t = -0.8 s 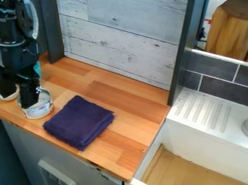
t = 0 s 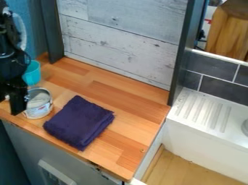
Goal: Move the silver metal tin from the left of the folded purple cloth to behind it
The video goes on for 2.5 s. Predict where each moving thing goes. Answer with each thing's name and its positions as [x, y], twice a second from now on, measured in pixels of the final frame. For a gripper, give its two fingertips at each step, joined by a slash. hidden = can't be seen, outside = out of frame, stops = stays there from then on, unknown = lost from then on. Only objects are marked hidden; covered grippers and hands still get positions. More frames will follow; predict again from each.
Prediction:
silver metal tin: [37, 103] [37, 103] [37, 103] [53, 96] [67, 86] [67, 86]
black robot gripper: [0, 103]/[17, 114] [0, 109]/[14, 119] [7, 110]/[24, 120] [29, 99]/[46, 108] [48, 83]/[65, 90] [54, 76]/[71, 83]

